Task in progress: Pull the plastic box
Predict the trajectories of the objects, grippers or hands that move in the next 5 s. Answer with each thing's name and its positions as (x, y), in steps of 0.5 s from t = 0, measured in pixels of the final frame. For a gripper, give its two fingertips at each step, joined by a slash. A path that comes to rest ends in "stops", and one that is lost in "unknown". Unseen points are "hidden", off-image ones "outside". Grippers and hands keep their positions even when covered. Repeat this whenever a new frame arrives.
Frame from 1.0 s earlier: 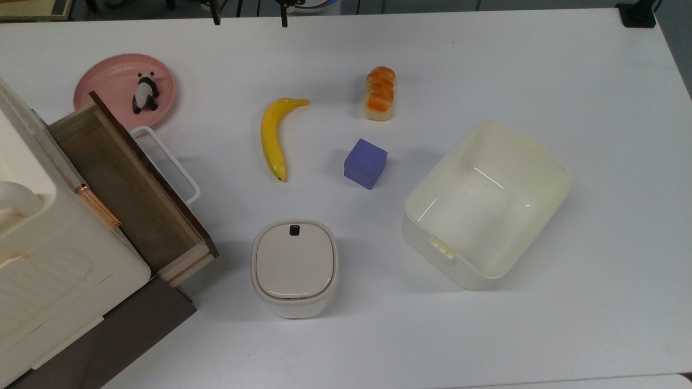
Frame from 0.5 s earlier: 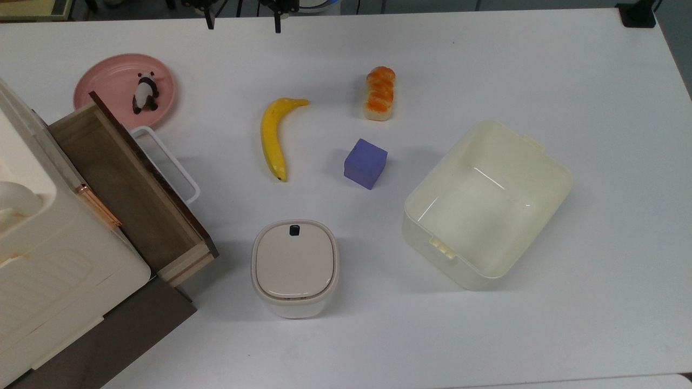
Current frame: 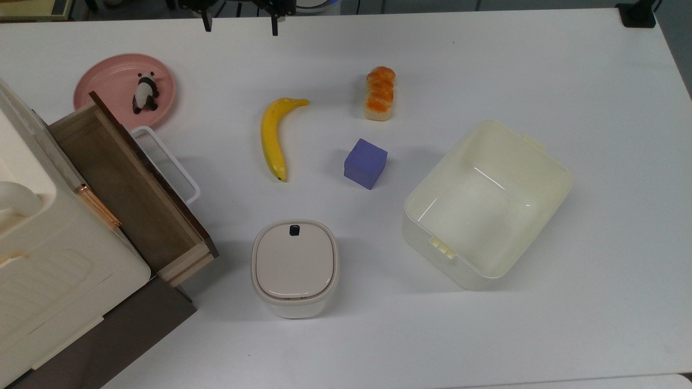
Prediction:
gripper: (212, 27)/(272, 32) (203, 28)/(263, 34) (203, 34)/(263, 39) (202, 39)/(262, 44) (195, 38)/(256, 45) (194, 38)/(254, 44) (194, 39)/(254, 45) (216, 63)/(275, 66) (301, 106)/(355, 94) (420, 163)/(461, 136) (462, 203)/(494, 173)

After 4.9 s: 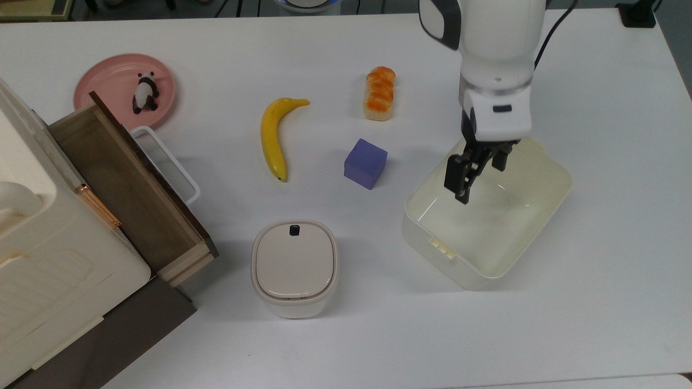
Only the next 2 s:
translucent plastic box: (487, 205) (476, 199) (457, 183) stops
gripper: (464, 199)/(497, 170) (423, 186)/(443, 148) (391, 165)/(414, 125) (328, 78)/(382, 56) (230, 43)/(291, 36)

